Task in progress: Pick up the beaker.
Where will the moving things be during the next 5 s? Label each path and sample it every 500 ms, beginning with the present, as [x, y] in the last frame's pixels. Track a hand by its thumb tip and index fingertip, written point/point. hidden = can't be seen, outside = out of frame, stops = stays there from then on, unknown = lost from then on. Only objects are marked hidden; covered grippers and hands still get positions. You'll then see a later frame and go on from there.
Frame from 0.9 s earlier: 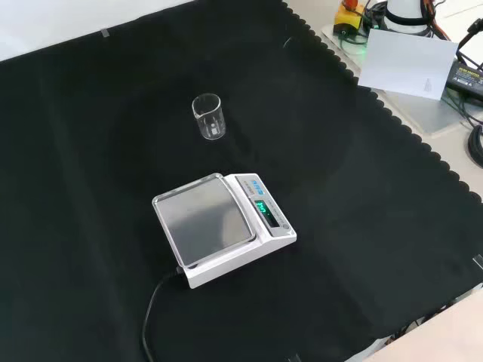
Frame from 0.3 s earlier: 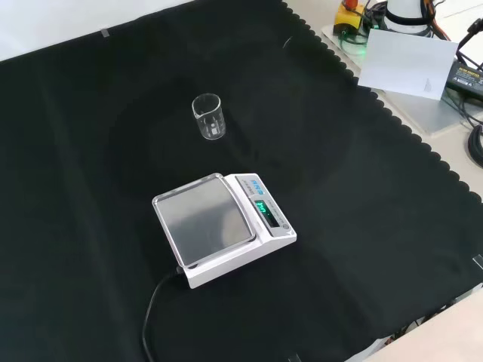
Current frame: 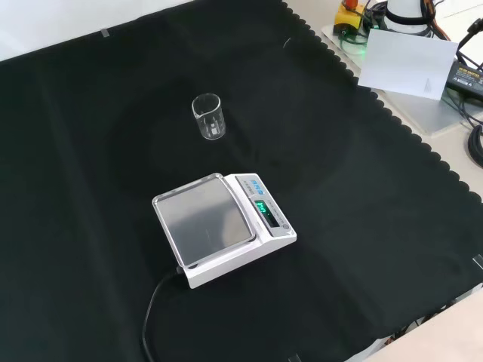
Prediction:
white robot hand: outside outside outside [232, 8]/[171, 0] [244, 30]/[177, 25] [250, 51]/[180, 49] [245, 75]/[173, 74] [239, 95]/[171, 97] [241, 102]/[175, 106] [245, 107]/[181, 112] [251, 115]/[187, 121]

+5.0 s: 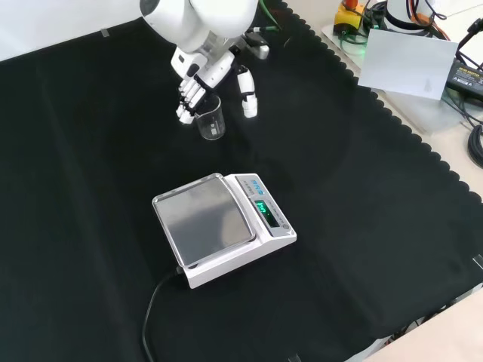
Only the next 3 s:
small glass beaker: [209, 117] [209, 117] [211, 117] [217, 115] [222, 112] [224, 106] [220, 93]
white robot hand: [251, 115]/[187, 121] [252, 119]/[189, 126] [252, 126]/[193, 133] [248, 124]/[202, 128] [243, 123]/[211, 123] [239, 116]/[215, 115] [236, 104]/[211, 102]

